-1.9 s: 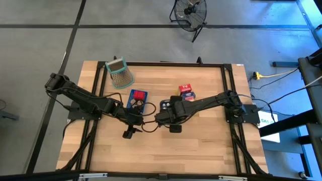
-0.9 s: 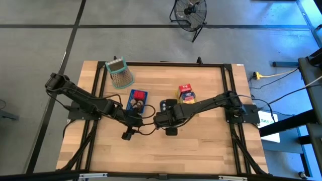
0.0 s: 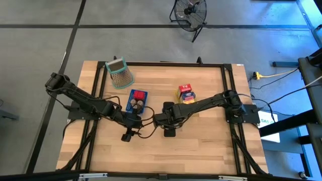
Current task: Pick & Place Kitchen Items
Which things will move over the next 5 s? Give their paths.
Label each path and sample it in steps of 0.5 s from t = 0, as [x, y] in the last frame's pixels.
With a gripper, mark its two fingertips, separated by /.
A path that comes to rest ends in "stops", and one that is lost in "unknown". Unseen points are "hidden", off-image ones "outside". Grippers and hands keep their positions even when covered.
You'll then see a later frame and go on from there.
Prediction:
robot's left gripper: [143, 127]/[141, 134] [143, 127]/[141, 134] [144, 127]/[142, 133] [146, 127]/[143, 133] [149, 127]/[147, 134] [151, 126]/[149, 133] stops

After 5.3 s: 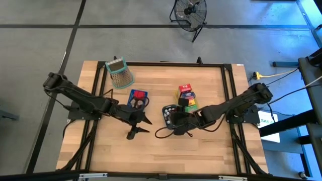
robot's left gripper: [152, 125]/[150, 132] [145, 116]/[144, 123] [137, 109]/[136, 115] [132, 106]/[132, 106] [119, 95]/[119, 95] [117, 98]/[117, 98] [123, 103]/[123, 104] [126, 108]/[126, 108] stops
robot's right gripper: [169, 117]/[170, 111] [173, 106]/[175, 101] [172, 105]/[173, 102] [197, 91]/[197, 91] [209, 92]/[209, 91] [205, 104]/[205, 104] [201, 110]/[201, 110] stops

